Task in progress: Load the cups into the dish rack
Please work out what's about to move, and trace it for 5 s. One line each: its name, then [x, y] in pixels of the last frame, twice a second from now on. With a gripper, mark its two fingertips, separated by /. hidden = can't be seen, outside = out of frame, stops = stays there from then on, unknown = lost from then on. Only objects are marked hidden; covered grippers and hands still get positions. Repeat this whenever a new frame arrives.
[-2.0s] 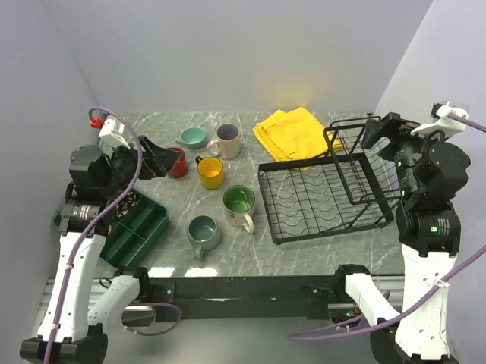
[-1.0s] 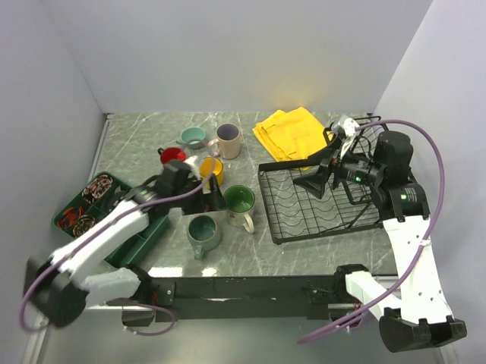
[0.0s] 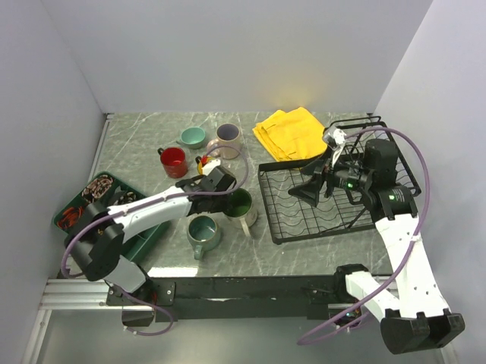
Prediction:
cream floral mug with green interior: [241, 209] [239, 182] [244, 141] [248, 124] [254, 116] [259, 114] [263, 114] [269, 119] [276, 129] [279, 154] [278, 175]
robot's left gripper: [224, 206]/[224, 206] [221, 177]/[222, 177] [228, 143]/[228, 143] [231, 125]/[232, 125] [240, 120]/[240, 120] [244, 117]/[244, 117] [248, 117]/[248, 117] [242, 126]/[253, 122] [197, 160]/[212, 158] [177, 185]/[192, 183] [177, 187]/[193, 184]
robot's right gripper: [288, 190]/[299, 171] [273, 196]/[279, 176] [261, 167]/[265, 164] [259, 151]/[258, 155] [259, 142]/[254, 148] [257, 142]/[254, 148] [259, 143]/[258, 144] [271, 147]/[270, 149] [275, 155]/[277, 155] [285, 176]/[289, 175] [288, 185]/[291, 183]

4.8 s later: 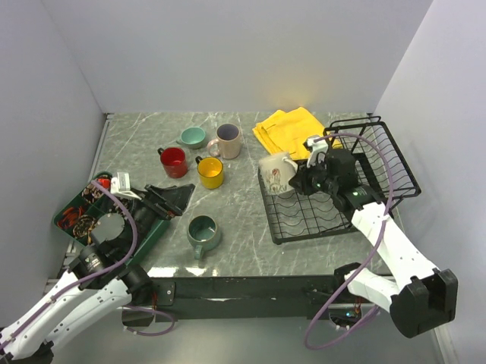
robot's left gripper: [176, 187]/[193, 184] [178, 188]/[194, 185] [197, 193]/[214, 190] [199, 193]/[215, 191] [197, 193]/[214, 191] [202, 196]/[219, 195] [201, 196]/[217, 195] [200, 198]/[216, 197] [205, 201]/[220, 200] [215, 203]/[230, 201] [216, 201]/[231, 199]
robot's right gripper: [289, 181]/[292, 180] [288, 183]/[292, 181] [287, 176]/[291, 174] [291, 183]/[294, 181] [291, 188]/[296, 184] [288, 187]/[299, 178] [268, 168]/[282, 157] [272, 171]/[279, 165] [277, 170]/[280, 168] [277, 169]/[280, 166] [275, 166]/[279, 164]

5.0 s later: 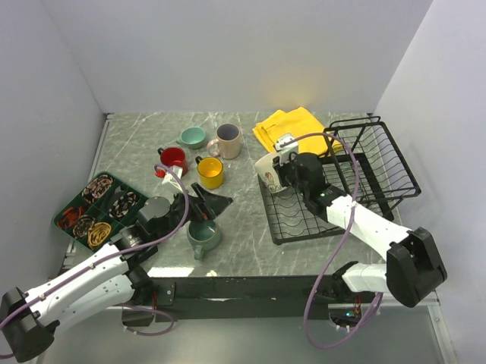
cream floral mug with green interior: [273, 171] [279, 177] [283, 180] [285, 180] [288, 180] [292, 181] [302, 187] [303, 187] [303, 187] [310, 182] [321, 173]
robot's left gripper: [216, 201]/[231, 198] [216, 201]/[230, 198] [215, 200]/[229, 198] [214, 200]/[229, 198] [215, 200]/[229, 198] [216, 200]/[231, 198] [215, 199]/[230, 197] [211, 200]/[226, 199] [206, 202]/[220, 201] stops
robot's right gripper: [276, 166]/[279, 164] [283, 174]/[286, 172] [284, 182]/[289, 179] [287, 188]/[292, 185] [292, 203]/[299, 199] [299, 205]/[306, 201] [306, 211]/[313, 206] [296, 205]/[304, 194] [288, 200]/[289, 197] [300, 199]/[302, 196] [315, 189]/[318, 187]

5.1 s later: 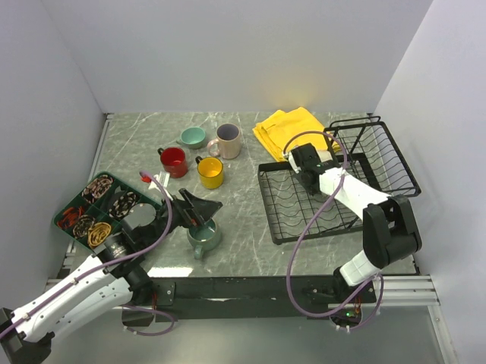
cream floral mug with green interior: [325, 171] [338, 168] [344, 165] [344, 165] [345, 165] [350, 165] stops
yellow mug with black handle: [210, 172] [210, 172] [210, 172] [210, 172] [210, 172] [210, 172] [210, 172] [210, 172] [211, 172] [215, 172] [229, 160]
robot's left gripper: [205, 204]/[220, 202] [204, 203]/[220, 202] [204, 203]/[219, 202] [201, 202]/[216, 201] [199, 202]/[214, 202] [198, 203]/[213, 203] [196, 196]/[215, 189] [190, 179]/[209, 168] [193, 181]/[208, 174] [199, 178]/[199, 178] [218, 156]/[218, 156]
robot's right gripper: [317, 188]/[321, 186] [330, 187]/[335, 183] [338, 180]/[343, 176] [313, 179]/[317, 175] [323, 175]/[325, 174] [334, 173]/[336, 172] [301, 178]/[310, 169] [278, 183]/[286, 169] [278, 191]/[284, 176] [277, 194]/[282, 179] [269, 181]/[270, 167]

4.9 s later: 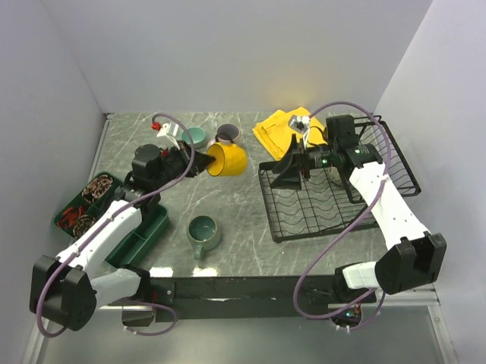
yellow mug with black handle: [227, 158] [244, 170] [249, 171] [252, 170] [258, 178] [276, 179] [299, 186] [307, 184] [313, 181] [314, 179] [315, 177]
robot's left gripper: [214, 158]/[214, 158] [235, 162]/[235, 162] [239, 161]/[239, 161] [244, 163]/[244, 163] [247, 164]/[249, 167] [211, 162]/[228, 164] [177, 182]/[197, 184] [176, 185]/[197, 188] [176, 186]/[196, 189] stops
robot's right gripper: [270, 185]/[272, 171] [260, 160]/[259, 149] [249, 153]/[246, 149] [246, 149]/[246, 149] [251, 160]/[251, 159] [269, 160]/[270, 158] [290, 174]/[292, 172] [292, 177]/[294, 174] [299, 176]/[300, 173] [298, 176]/[301, 165] [297, 169]/[302, 156]

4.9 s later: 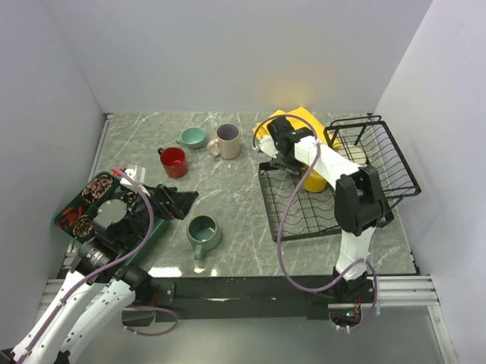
yellow mug with black handle: [315, 177] [316, 177] [320, 174] [324, 171] stops
large grey-green mug: [204, 234] [204, 234] [204, 234] [204, 234] [204, 234] [204, 234] [205, 234] [208, 232] [222, 214] [235, 158] [244, 141]
robot's left gripper: [176, 188]/[196, 192] [176, 190]/[195, 193] [174, 192]/[194, 195] [177, 196]/[196, 196] [181, 227]/[202, 219] [180, 244]/[203, 236] [187, 234]/[203, 231] [189, 235]/[203, 233] [207, 226]/[209, 225] [234, 164]/[235, 163] [249, 149]/[249, 147]
robot's right gripper: [299, 171]/[303, 157] [300, 179]/[302, 176] [312, 185]/[314, 182] [306, 186]/[310, 181] [279, 181]/[289, 164] [276, 197]/[284, 176] [276, 208]/[282, 182] [273, 217]/[274, 193] [272, 220]/[272, 196] [260, 197]/[264, 184] [244, 168]/[249, 167]

